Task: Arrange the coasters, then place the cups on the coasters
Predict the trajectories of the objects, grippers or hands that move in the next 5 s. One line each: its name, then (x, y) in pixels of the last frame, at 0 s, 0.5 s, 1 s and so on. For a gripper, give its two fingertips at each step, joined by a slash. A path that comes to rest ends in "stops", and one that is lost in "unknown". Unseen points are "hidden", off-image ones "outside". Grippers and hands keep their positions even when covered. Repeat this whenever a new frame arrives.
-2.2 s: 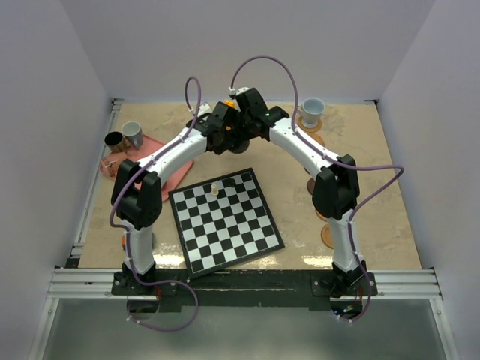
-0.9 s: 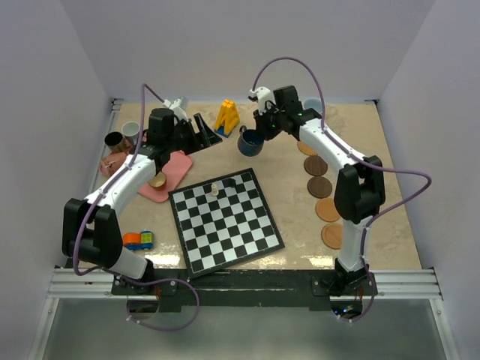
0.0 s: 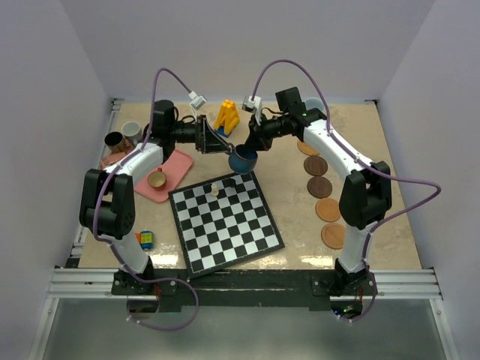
dark blue mug: (243, 160) (242, 161) (232, 157) (232, 157) (234, 158) (237, 159) (244, 158) (257, 151) (278, 134) (302, 126) (317, 127)
robot's left gripper: (228, 145)/(230, 149) (229, 148)/(229, 149) (233, 153)/(234, 155) (232, 153)/(232, 154) (232, 156)/(232, 157) (232, 155)/(232, 156) (239, 154)/(239, 155) (245, 151)/(245, 152) (238, 137)/(241, 142) (215, 117)/(226, 121) (208, 124)/(220, 125)
robot's right gripper: (243, 148)/(243, 148) (242, 150)/(242, 150) (242, 151)/(244, 144) (245, 146)/(248, 139) (248, 151)/(251, 143) (246, 156)/(248, 148) (243, 160)/(243, 153) (244, 157)/(244, 156) (274, 140)/(275, 139) (311, 130)/(313, 130) (329, 129)/(330, 129)

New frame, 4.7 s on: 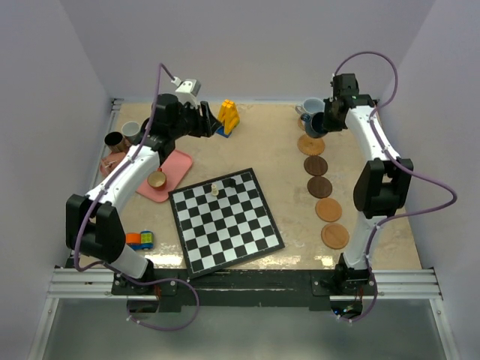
dark blue mug: (316, 125) (316, 130) (314, 136) (313, 139) stops
robot's left gripper: (209, 121)/(221, 124) (209, 127)/(221, 128) (211, 132)/(222, 133) (212, 132)/(223, 133) (212, 132)/(223, 133) (212, 133)/(223, 134) (211, 135)/(223, 136) (210, 134)/(222, 135) (202, 130)/(216, 131) (194, 133)/(208, 133) (138, 137)/(152, 132)
robot's right gripper: (326, 130)/(328, 130) (327, 138)/(328, 138) (328, 137)/(329, 137) (324, 143)/(325, 143) (324, 144)/(326, 144) (324, 144)/(326, 144) (321, 142)/(328, 142) (314, 138)/(329, 138) (312, 122)/(330, 123) (317, 105)/(335, 108) (320, 91)/(337, 93)

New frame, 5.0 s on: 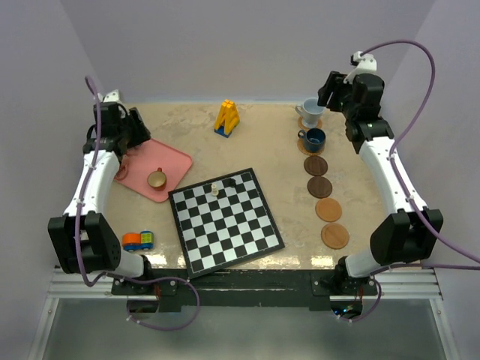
grey mug: hidden (133, 133) (133, 133) (133, 133) (136, 134) (161, 122) (192, 106) (232, 131) (249, 148) (253, 154) (253, 154)
robot's left gripper: (134, 138)/(149, 132) (110, 130)/(121, 125) (115, 118)/(125, 115) (118, 125)/(128, 124) (128, 131)/(133, 131) (132, 129)/(134, 129) (172, 89)/(174, 89) (236, 135)/(238, 136) (247, 143)/(250, 144) (246, 146)/(249, 146) (246, 147)/(249, 147)
robot's right gripper: (319, 91)/(337, 93) (315, 87)/(331, 88) (312, 88)/(327, 89) (308, 90)/(322, 91) (309, 86)/(322, 87) (310, 86)/(322, 87) (303, 79)/(316, 78) (248, 117)/(261, 110) (253, 134)/(265, 128) (254, 141)/(262, 138) (257, 142)/(258, 141)

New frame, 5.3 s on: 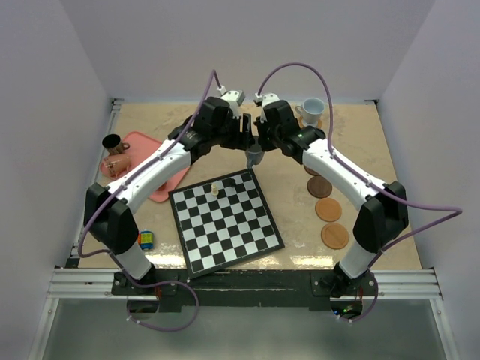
grey mug: (254, 152) (255, 149) (254, 148) (257, 155) (260, 163) (260, 168) (257, 169) (265, 165) (289, 157) (313, 148) (321, 147)
robot's left gripper: (237, 138)/(254, 141) (235, 152)/(251, 160) (241, 156)/(255, 163) (250, 156)/(252, 157) (254, 167)/(255, 169) (249, 173)/(250, 175) (247, 175)/(248, 177) (248, 173)/(249, 174) (239, 151)/(252, 164) (209, 121)/(229, 127) (206, 122)/(227, 127)
robot's right gripper: (261, 141)/(262, 140) (263, 141)/(264, 140) (262, 139)/(263, 139) (264, 139)/(265, 139) (263, 144)/(275, 139) (262, 153)/(273, 145) (261, 158)/(270, 151) (261, 163)/(265, 161) (278, 152)/(279, 152) (332, 144)/(333, 144) (334, 150)/(335, 150)

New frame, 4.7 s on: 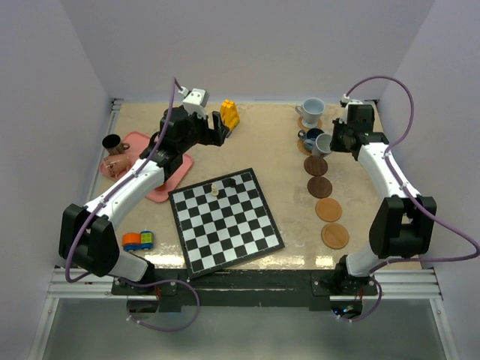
grey mug: (323, 145) (320, 149) (320, 152) (320, 152) (320, 155) stops
robot's right gripper: (333, 145)/(334, 145) (332, 149)/(332, 149) (330, 151)/(331, 151) (330, 151)/(331, 151) (332, 154)/(333, 154) (331, 155)/(331, 155) stops

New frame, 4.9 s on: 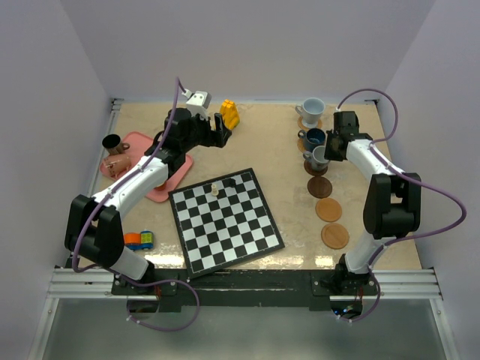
robot's left gripper: (211, 128)/(230, 132) (211, 128)/(230, 132) (211, 128)/(230, 132) (211, 128)/(231, 132) (211, 128)/(230, 132) (197, 128)/(217, 131) (118, 137)/(140, 129) (90, 163)/(109, 152) (102, 172)/(118, 163) (109, 169)/(118, 165) (116, 164)/(118, 163)
robot's right gripper: (330, 157)/(331, 158) (327, 156)/(334, 157) (325, 154)/(331, 155) (324, 153)/(331, 154) (323, 149)/(334, 150) (329, 137)/(341, 138) (331, 118)/(344, 120) (328, 115)/(341, 117) (328, 113)/(341, 115) (326, 112)/(338, 113) (320, 113)/(332, 114)

